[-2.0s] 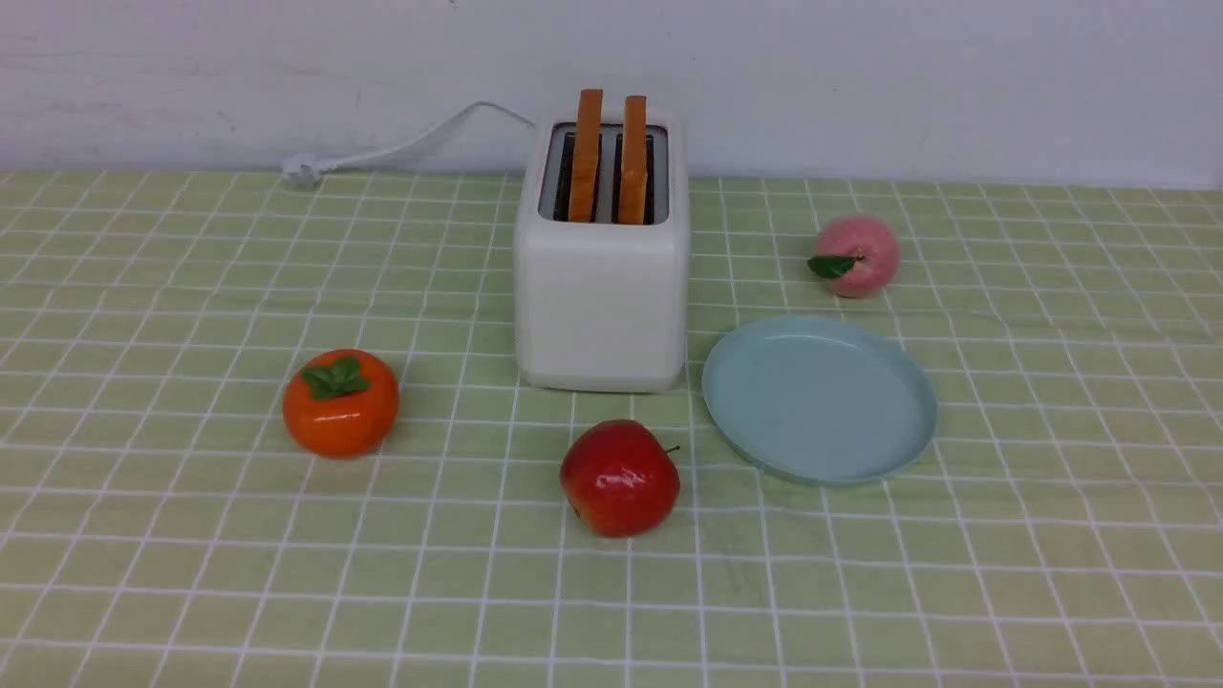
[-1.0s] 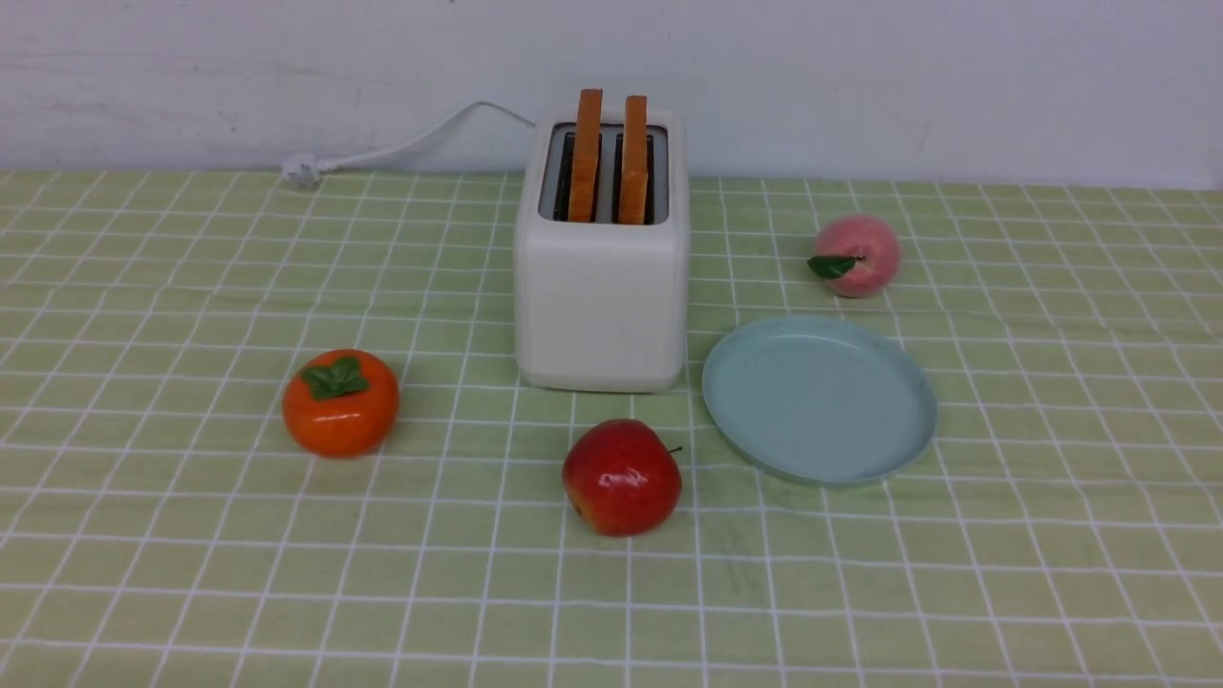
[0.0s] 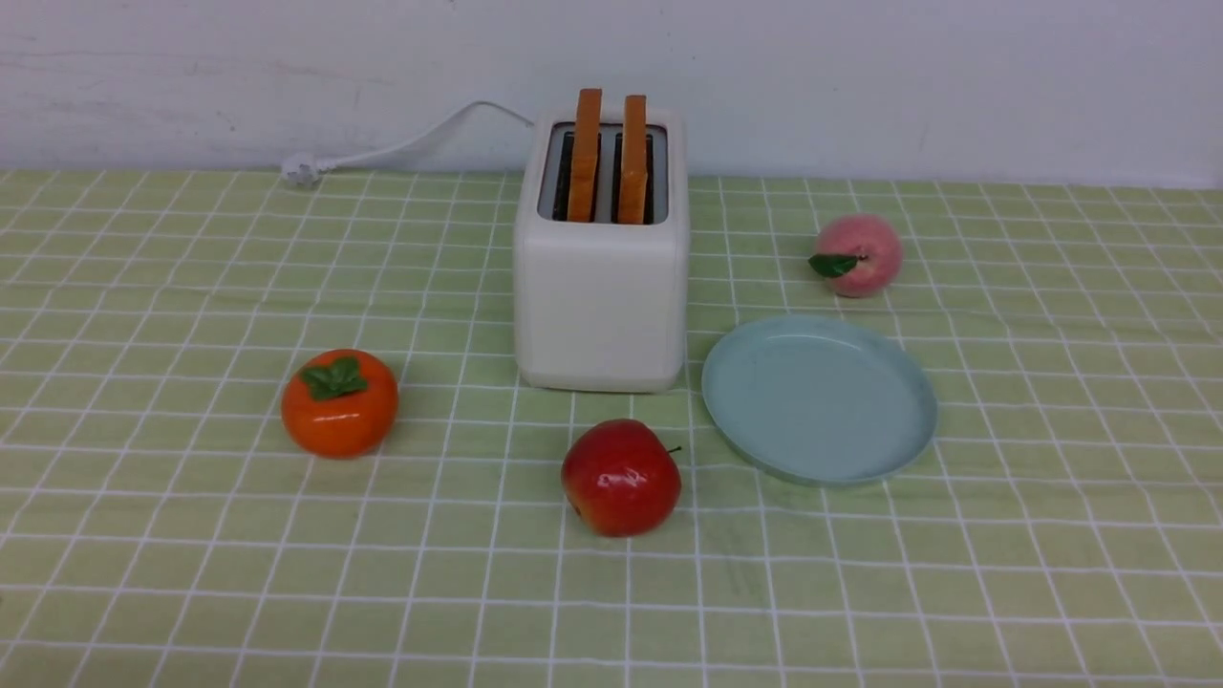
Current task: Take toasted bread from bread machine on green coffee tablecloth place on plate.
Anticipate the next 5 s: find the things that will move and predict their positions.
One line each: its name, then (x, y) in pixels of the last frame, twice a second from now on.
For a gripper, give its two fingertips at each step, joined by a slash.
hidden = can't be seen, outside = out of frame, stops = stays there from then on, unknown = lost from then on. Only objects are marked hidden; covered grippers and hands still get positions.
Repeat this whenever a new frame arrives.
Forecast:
slice of toast: (585, 164) (585, 164) (585, 164) (585, 164) (585, 164) (585, 160) (585, 157) (603, 99) (691, 29) (874, 236) (880, 334)
robot's left gripper: outside outside (108, 179)/(108, 179) (469, 201)/(475, 200) (545, 167)/(608, 168) (580, 144)/(631, 148) (584, 136)/(600, 136) outside outside (864, 163)/(885, 162) (877, 267)/(895, 267)

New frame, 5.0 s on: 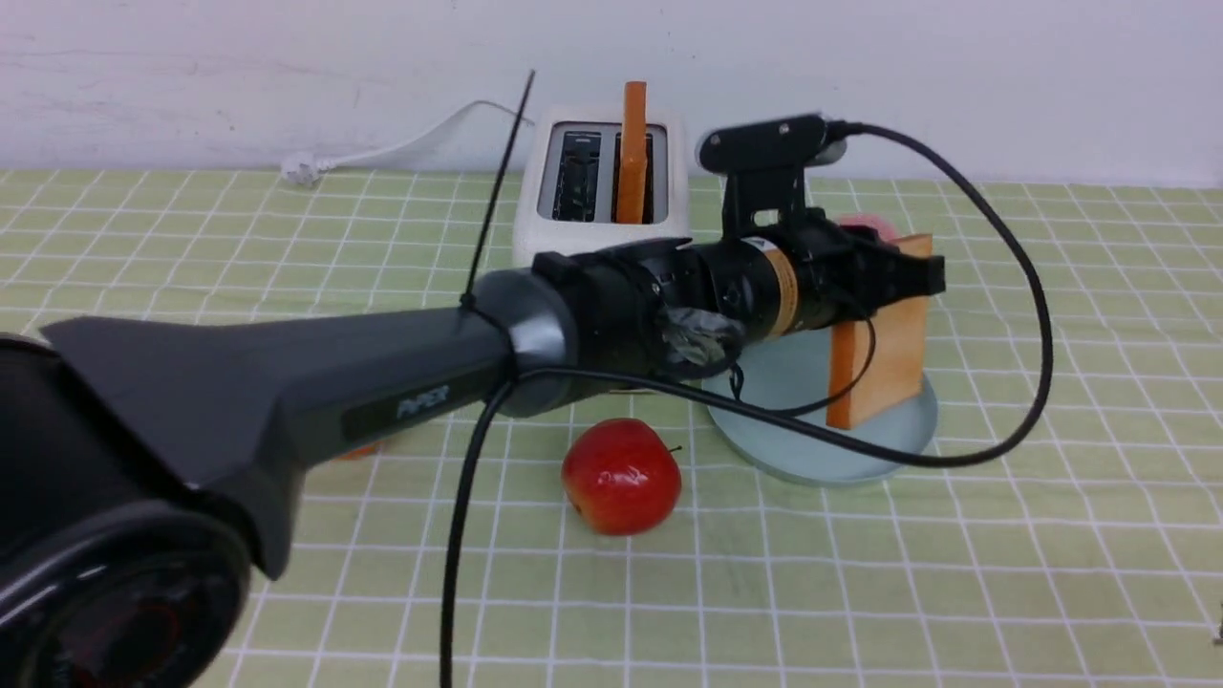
slice of toast: (881, 331) (867, 366) (847, 384) (805, 397) (795, 399) stops
slice of toast: (633, 159) (633, 159) (633, 159) (633, 159) (633, 159) (633, 159) (633, 159) (633, 159) (639, 159) (622, 97) (694, 92)
robot's left gripper: (877, 265)/(894, 264) (862, 323)/(878, 323) (822, 318)/(882, 333) (835, 204)/(908, 224) (846, 45)/(855, 46) (572, 228)/(572, 228) (8, 409)/(8, 409) (2, 450)/(2, 450) (67, 462)/(67, 462) (55, 456)/(55, 456) (57, 466)/(57, 466)
robot's right gripper: outside outside outside outside outside (1181, 548)/(1185, 547) (803, 298)/(806, 297) (618, 134)/(671, 122) (614, 175)/(665, 168) (634, 111)/(652, 109) (851, 52)/(868, 50)

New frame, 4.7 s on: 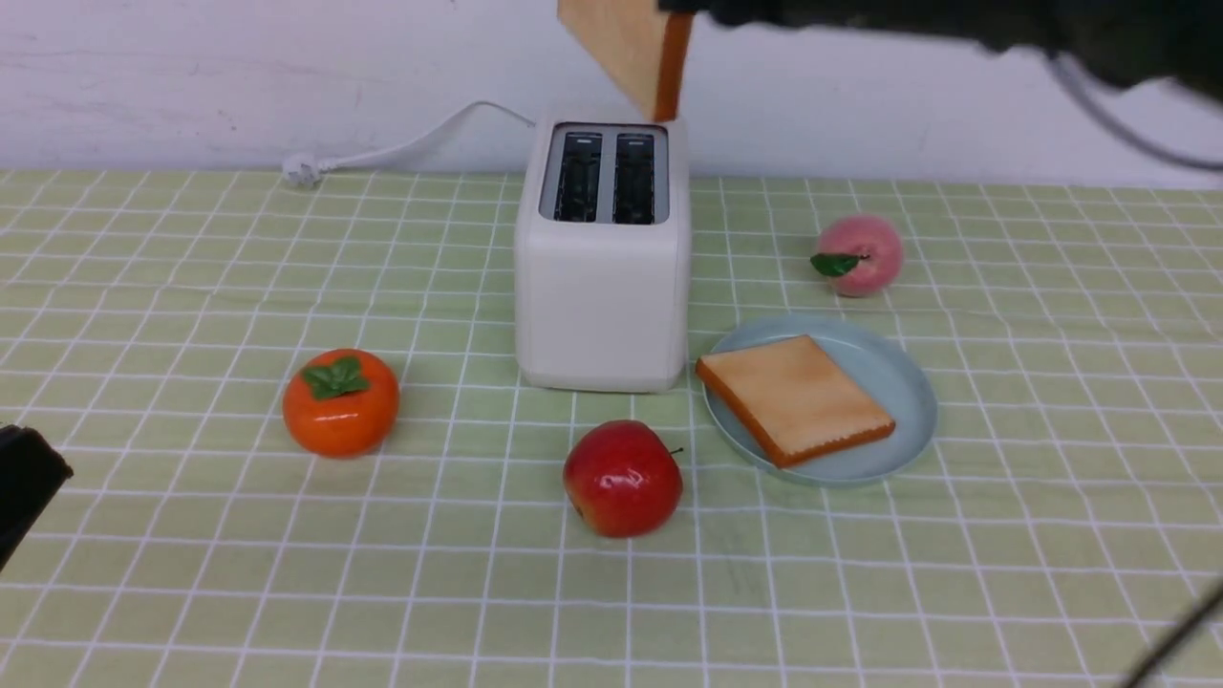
slice of toast: (625, 23) (755, 152) (885, 282) (866, 341) (849, 369) (833, 386) stops
robot's left gripper: (41, 451)/(41, 451) (72, 473)/(72, 473) (78, 480)/(79, 481) (80, 482)/(81, 482) (53, 469)/(57, 470) (156, 656)/(159, 656) (154, 673)/(160, 673) (152, 673)/(159, 674) (150, 673)/(158, 674) stops
robot's right gripper: outside (965, 240)/(985, 237) (898, 267)/(914, 259) (851, 331)/(880, 310) (869, 293)/(954, 251) (1146, 481)/(1150, 479) outside outside outside stops

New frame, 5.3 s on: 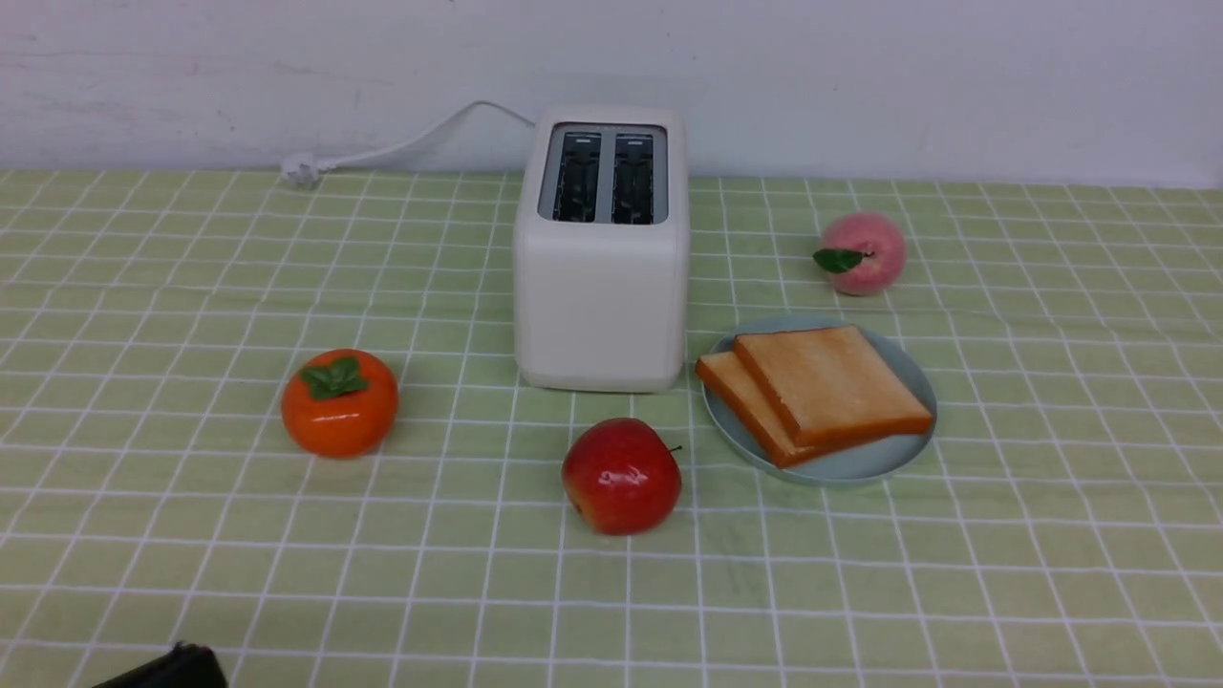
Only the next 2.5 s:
robot's left gripper: (191, 671)/(193, 671) (211, 637)/(211, 637) outside outside stops

